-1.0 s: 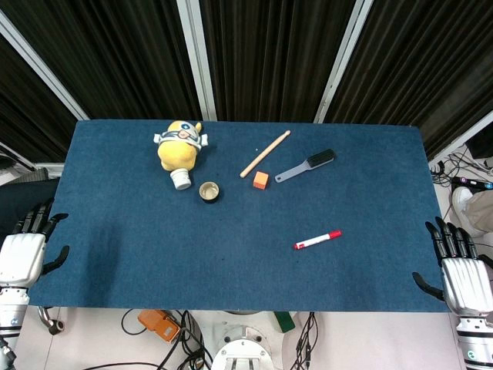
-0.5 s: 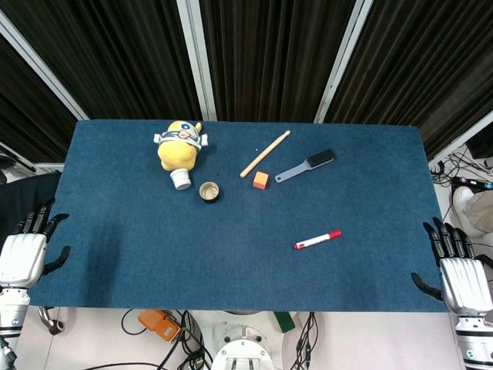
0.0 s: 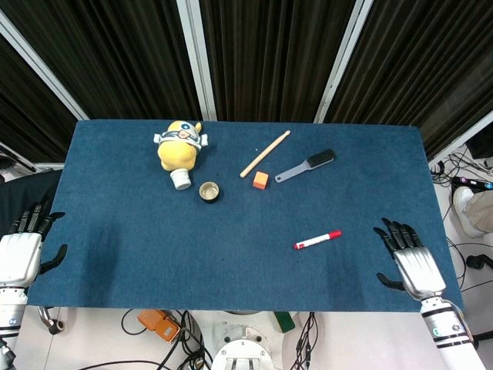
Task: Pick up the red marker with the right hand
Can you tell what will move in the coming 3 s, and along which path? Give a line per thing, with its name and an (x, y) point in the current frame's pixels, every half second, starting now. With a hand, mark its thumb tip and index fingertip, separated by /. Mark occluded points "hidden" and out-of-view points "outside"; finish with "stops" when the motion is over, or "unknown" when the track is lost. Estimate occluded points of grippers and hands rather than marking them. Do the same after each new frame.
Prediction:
red and white marker: (317, 240) (317, 240) (317, 240) (317, 240) (317, 240) (312, 235) (308, 207)
right hand: (377, 274)/(374, 228) (342, 261)/(334, 230) (331, 252)/(327, 230) (322, 246)/(321, 234) (318, 244)/(318, 235) (314, 240)/(314, 231) (310, 211)/(312, 202)

